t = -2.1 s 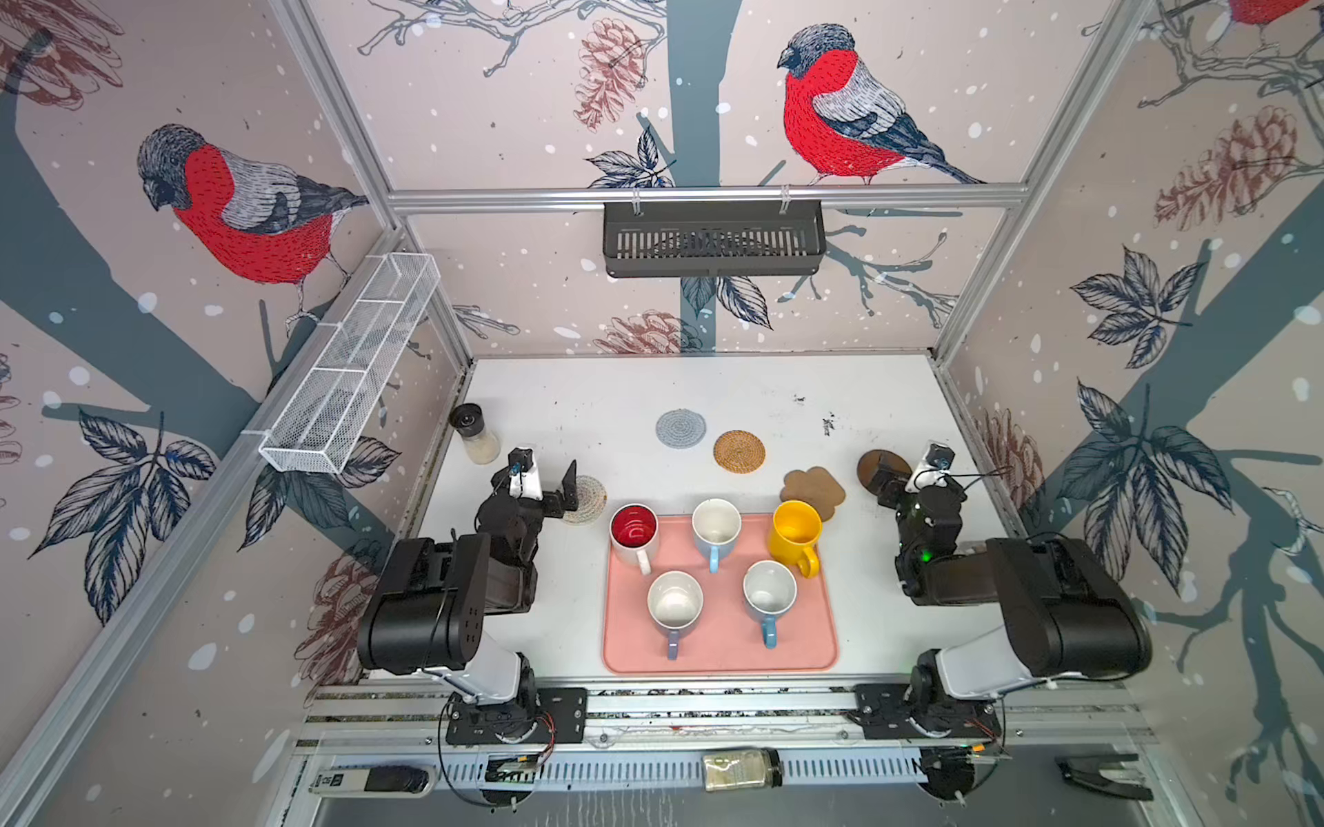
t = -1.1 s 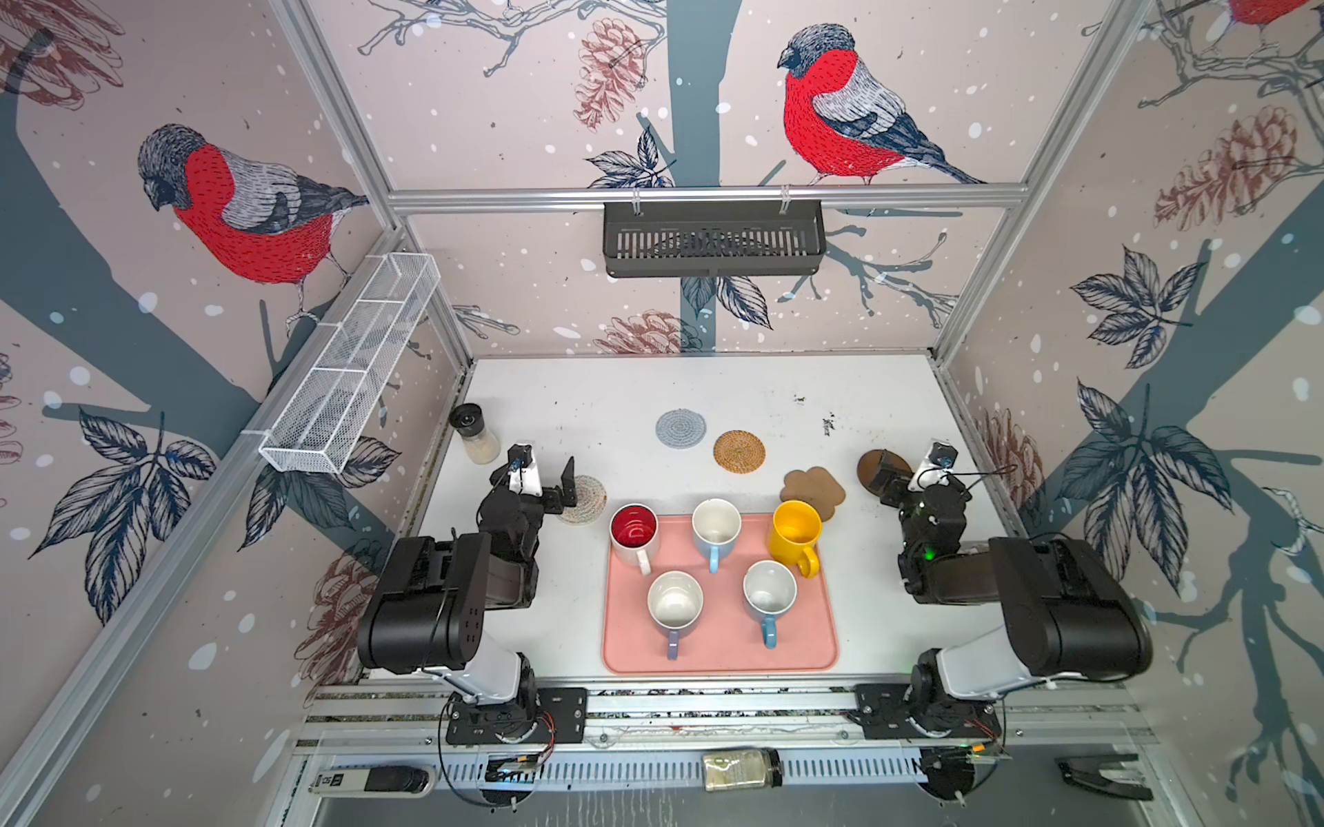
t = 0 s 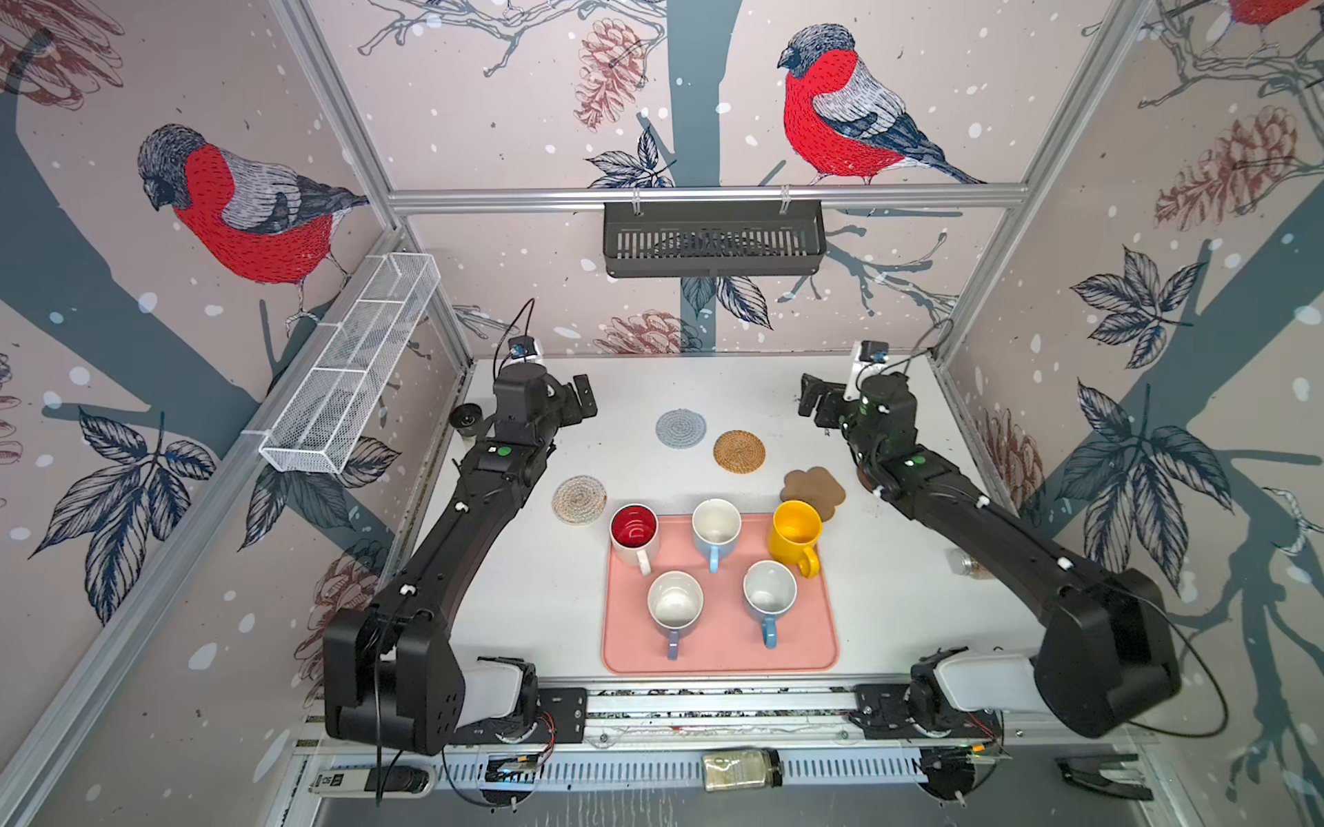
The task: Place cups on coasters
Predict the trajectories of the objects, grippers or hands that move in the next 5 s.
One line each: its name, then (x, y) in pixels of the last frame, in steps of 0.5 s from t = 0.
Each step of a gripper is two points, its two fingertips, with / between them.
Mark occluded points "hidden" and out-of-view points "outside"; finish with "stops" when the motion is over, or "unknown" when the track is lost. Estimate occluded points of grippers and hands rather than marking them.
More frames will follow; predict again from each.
beige woven coaster: (579, 498) (579, 498) (579, 498) (581, 492) (584, 482) (587, 460) (590, 436) (590, 436) hidden hidden (590, 436)
robot's left gripper: (532, 390)/(585, 379) (567, 457)/(595, 454) (571, 493)/(594, 490) (572, 505)/(593, 502) (573, 506)/(594, 503) (585, 460)/(604, 458) (587, 439)/(609, 436) (605, 411)/(636, 412) (669, 407)/(694, 411) (680, 415)/(701, 418) (677, 422)/(699, 424)
robot's right gripper: (804, 377)/(856, 382) (766, 390)/(815, 390) (768, 402)/(815, 404) (768, 405)/(815, 407) (767, 409)/(813, 410) (762, 412)/(807, 413) (756, 414)/(800, 414) (752, 407)/(796, 407) (771, 419)/(816, 426) (778, 436)/(824, 444) (772, 435)/(817, 441)

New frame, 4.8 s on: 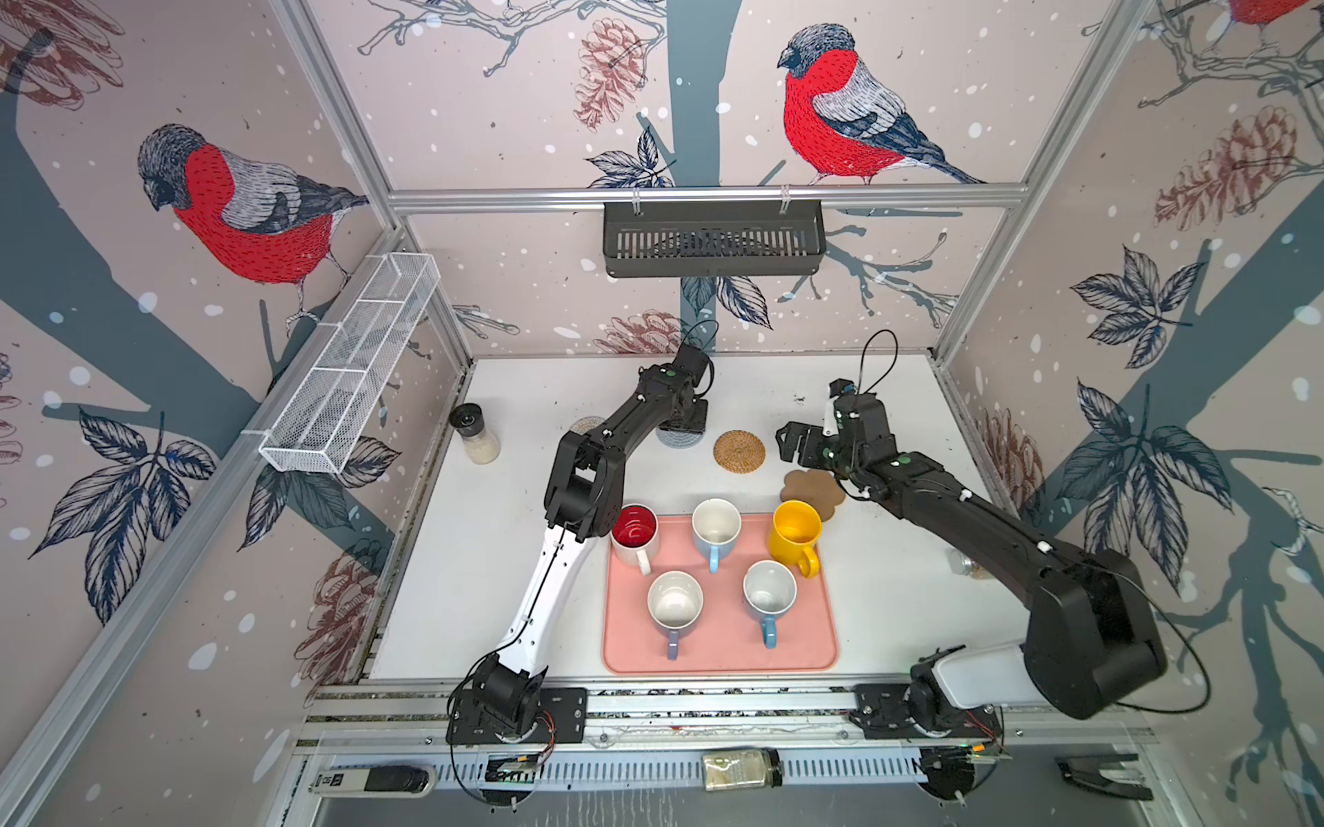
blue-grey round coaster: (681, 428) (666, 422) (654, 438) stops
robot's left gripper: (679, 424)/(699, 426) (663, 419)/(684, 420) (653, 435)/(669, 436) (643, 421)/(680, 422) (613, 431)/(661, 430) (585, 465)/(636, 464) (562, 480)/(614, 478) (567, 480)/(618, 480) (569, 482)/(619, 481) (568, 481)/(620, 482) (573, 453)/(624, 454)
robot's right gripper: (778, 435)/(823, 442) (767, 435)/(811, 440) (762, 435)/(806, 440) (757, 427)/(798, 433) (749, 433)/(778, 436) (730, 441)/(757, 442) (720, 452)/(748, 451) (716, 436)/(744, 434) (700, 435)/(728, 431) (703, 437)/(736, 433) (713, 405)/(751, 402)

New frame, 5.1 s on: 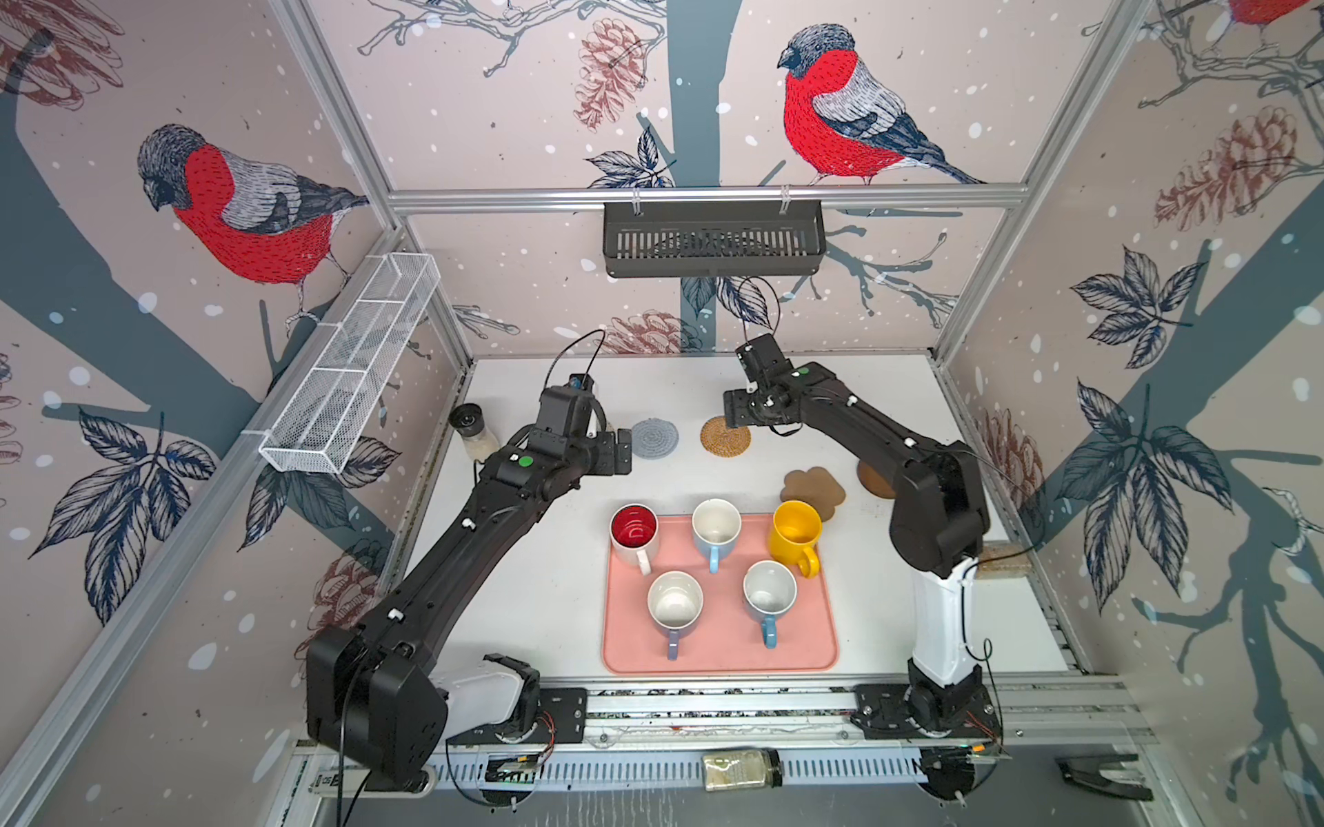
paw-shaped cork coaster: (813, 492) (813, 492) (813, 492) (813, 492) (813, 492) (813, 492) (796, 457) (792, 449) (792, 446) stops
robot's left gripper: (578, 442)/(630, 443) (625, 438)/(676, 445) (625, 447)/(675, 453) (623, 446)/(674, 452) (621, 443)/(672, 449) (617, 441)/(667, 448) (615, 437)/(665, 443) (616, 431)/(667, 437) (611, 438)/(663, 443) stops
robot's right gripper: (728, 415)/(767, 412) (813, 464)/(840, 467) (813, 488)/(831, 491) (808, 491)/(827, 493) (808, 493)/(827, 494) (806, 491)/(825, 491) (793, 459)/(813, 460) (779, 419)/(807, 422) (770, 449)/(816, 451) stops

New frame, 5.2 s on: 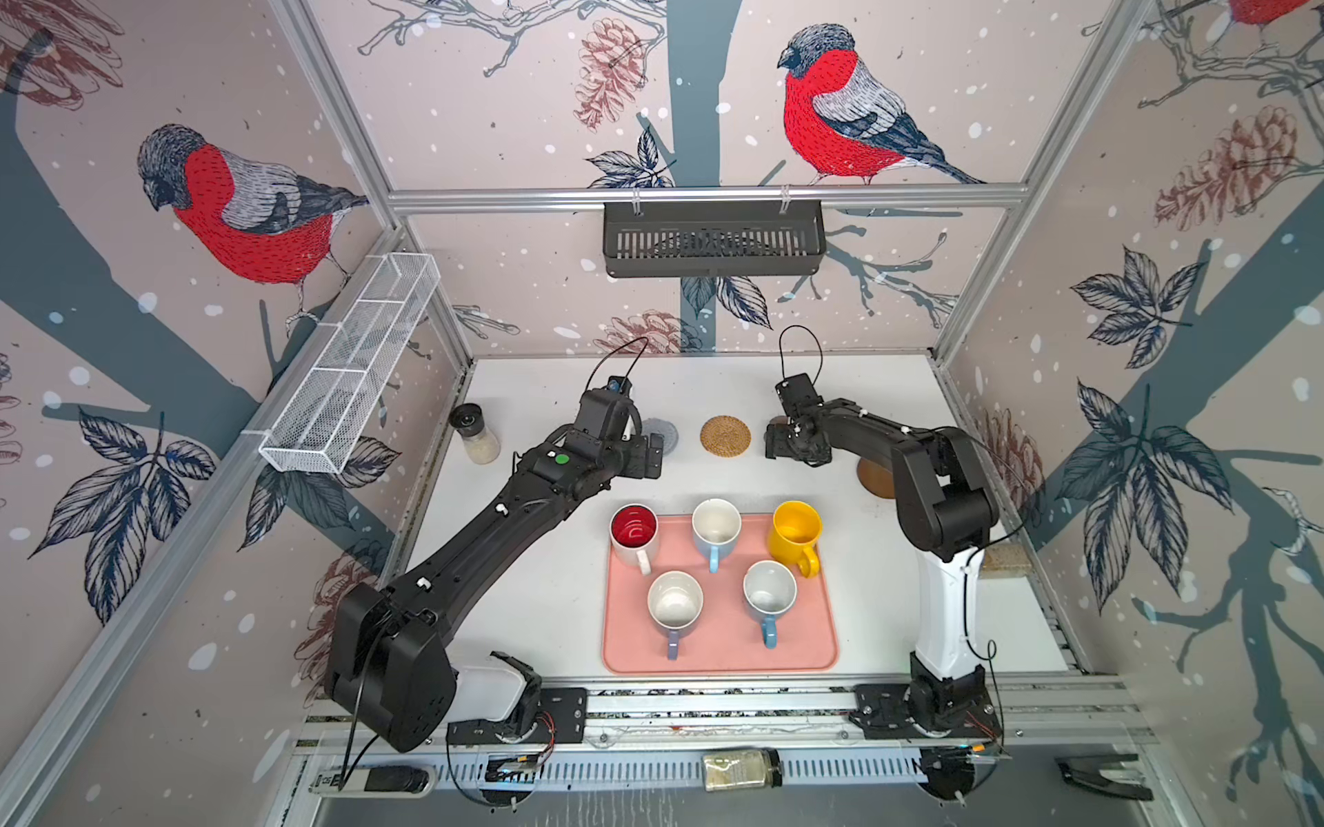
dark brown round coaster: (883, 473) (883, 473) (883, 473) (883, 472) (883, 469) (881, 453) hidden (881, 440) hidden (881, 440) (881, 440)
robot's left gripper: (608, 441)/(659, 447) (619, 420)/(669, 426) (665, 417)/(713, 425) (671, 427)/(719, 436) (668, 426)/(717, 435) (666, 423)/(715, 433) (660, 416)/(710, 425) (641, 415)/(677, 420) (604, 466)/(650, 470) (601, 490)/(653, 495) (605, 486)/(656, 491)
robot's right gripper: (772, 451)/(810, 454) (781, 437)/(828, 441) (860, 465)/(908, 485) (875, 495)/(904, 509) (869, 491)/(899, 505) (859, 463)/(889, 475) (841, 449)/(880, 460) (828, 428)/(862, 436) (807, 459)/(831, 461) (797, 512)/(820, 511) (804, 554)/(827, 553)

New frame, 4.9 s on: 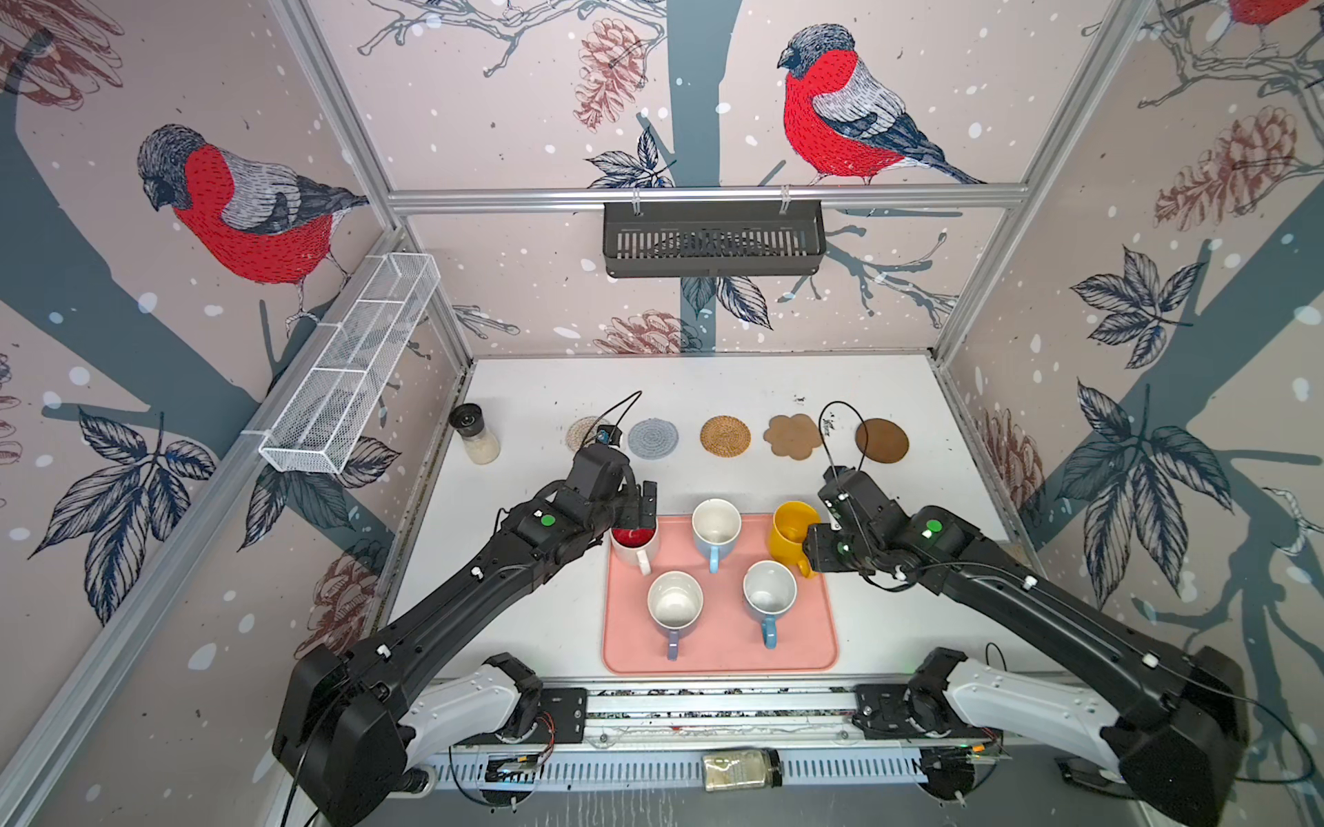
yellow mug: (794, 535) (794, 535) (794, 531) (793, 526) (800, 514) (812, 495) (824, 476) (857, 456) (885, 440) (896, 430) (897, 426)
robot's left gripper: (603, 487)/(655, 492) (607, 487)/(658, 492) (606, 488)/(657, 494) (607, 490)/(658, 495) (607, 490)/(658, 496) (610, 486)/(661, 492) (625, 461)/(676, 468) (629, 466)/(679, 476) (630, 477)/(679, 488) stops
robot's right gripper: (804, 548)/(830, 547) (799, 561)/(820, 560) (804, 552)/(822, 552) (799, 555)/(813, 554) (798, 554)/(807, 554) (798, 541)/(807, 540) (817, 507)/(826, 507) (854, 474)/(863, 476) (878, 458)/(887, 462) (889, 444)/(897, 448) (888, 440)/(896, 444)

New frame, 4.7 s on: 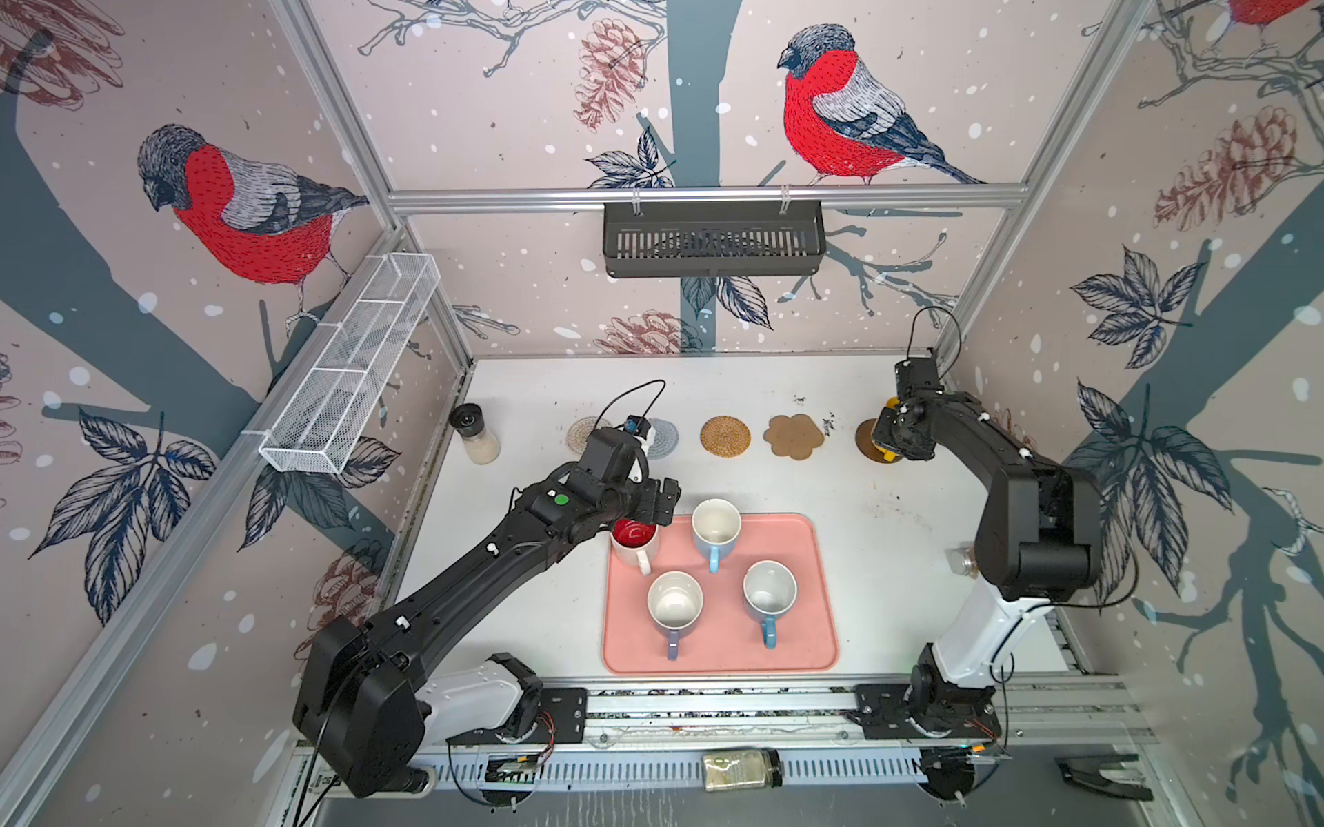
robot's left gripper: (630, 481)/(679, 493) (631, 483)/(679, 495) (631, 483)/(680, 495) (631, 483)/(679, 495) (631, 483)/(679, 495) (629, 482)/(678, 495) (639, 472)/(676, 480) (682, 515)/(711, 522) (702, 549)/(726, 553) (708, 554)/(728, 558) (714, 555)/(724, 557)
robot's right gripper: (889, 442)/(897, 445) (886, 440)/(894, 443) (880, 440)/(889, 443) (881, 441)/(889, 444) (871, 443)/(899, 452) (864, 443)/(914, 460) (874, 438)/(927, 459) (846, 454)/(896, 470) (828, 456)/(873, 471) stops

